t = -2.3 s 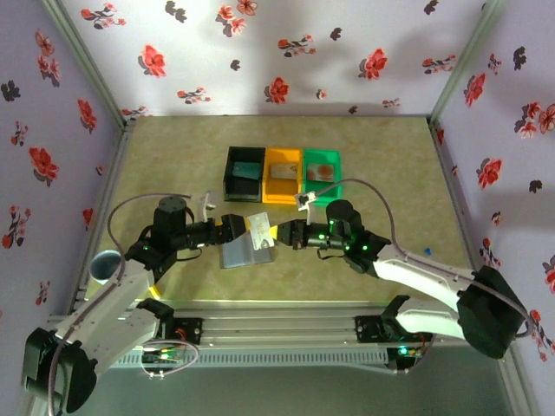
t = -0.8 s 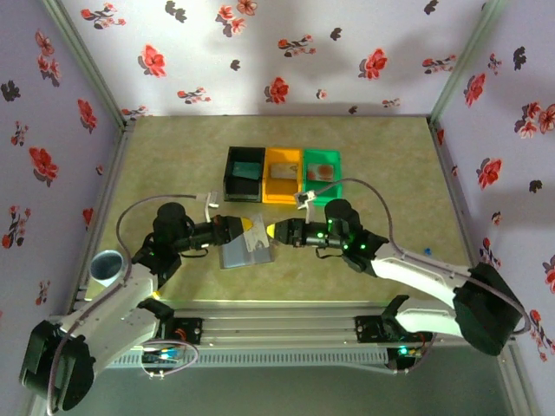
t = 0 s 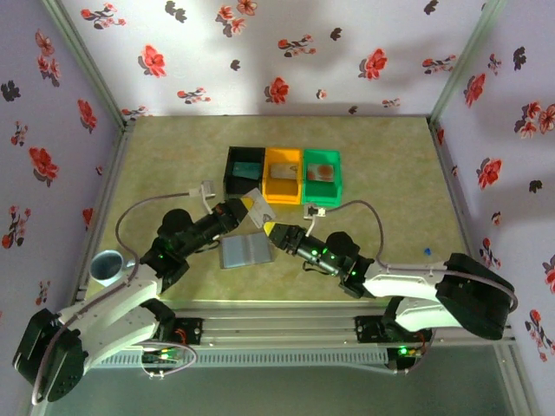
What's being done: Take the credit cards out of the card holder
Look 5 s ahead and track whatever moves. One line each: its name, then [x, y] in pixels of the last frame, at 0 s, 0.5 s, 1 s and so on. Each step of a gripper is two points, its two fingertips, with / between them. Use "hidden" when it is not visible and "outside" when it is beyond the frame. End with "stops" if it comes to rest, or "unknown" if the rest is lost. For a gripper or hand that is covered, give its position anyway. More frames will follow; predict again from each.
white patterned credit card: [258, 208] [259, 208] [264, 206] [272, 211] [275, 229] [269, 240] [268, 241] [268, 242] [269, 225] [271, 184] [280, 167]
robot's left gripper: [252, 201]/[252, 201] [252, 201]/[253, 201] [253, 200]/[254, 198] [233, 200]/[241, 199] [246, 223]/[255, 226] [253, 227]/[257, 232] [259, 236]/[260, 238] [260, 237]/[260, 237] [260, 222]/[260, 222] [263, 183]/[263, 183] [277, 160]/[277, 160]
robot's right gripper: [267, 225]/[272, 225] [268, 218]/[271, 217] [269, 216]/[270, 216] [291, 212]/[291, 212] [290, 237]/[290, 237] [286, 243]/[286, 243] [284, 245]/[284, 245] [284, 244]/[284, 244] [299, 237]/[310, 226] [327, 220]/[349, 214] [332, 221]/[355, 217]

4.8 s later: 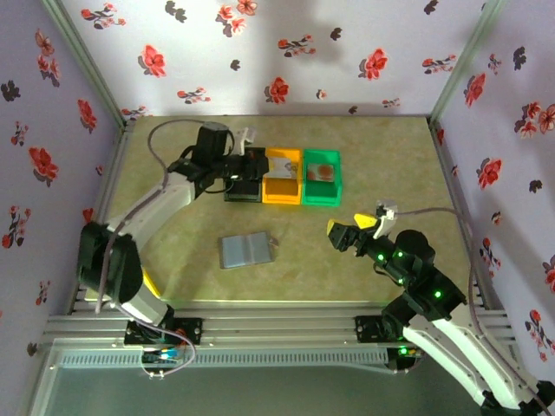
robot's left gripper: [271, 165]/[271, 165] [278, 158]/[279, 158] [277, 160]/[277, 159] [281, 161]/[281, 161] [284, 163]/[284, 163] [284, 163]/[285, 162] [283, 164]/[291, 162] [279, 160]/[290, 157] [275, 145]/[290, 143] [249, 123]/[275, 118] [215, 123]/[247, 122]
robot's right gripper: [332, 220]/[355, 216] [332, 221]/[355, 217] [331, 222]/[354, 218] [328, 223]/[350, 218] [326, 225]/[348, 219] [324, 225]/[345, 219] [323, 225]/[345, 219] [323, 225]/[344, 219] [323, 225]/[344, 219] [325, 222]/[347, 217] [344, 211]/[370, 213]

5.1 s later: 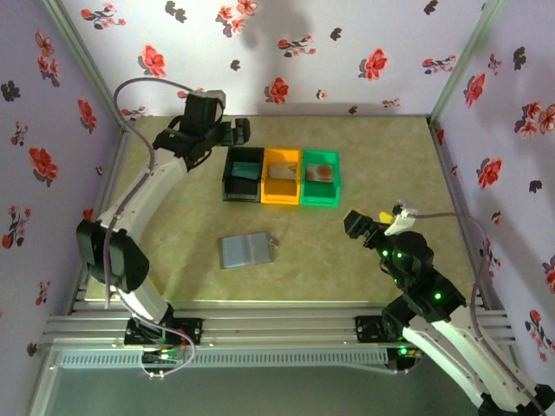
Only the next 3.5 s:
robot's left gripper: [210, 128]/[242, 126] [159, 178]/[193, 171] [141, 214]/[173, 203] [135, 212]/[166, 200] [134, 211]/[164, 200] [139, 205]/[169, 196] [145, 195]/[175, 189] [145, 194]/[175, 189]
robot's right gripper: [353, 208]/[380, 213] [389, 188]/[423, 202] [395, 192]/[427, 204] [393, 193]/[424, 202] [389, 192]/[420, 200] [390, 192]/[421, 202] [380, 192]/[409, 201] [379, 189]/[408, 197]

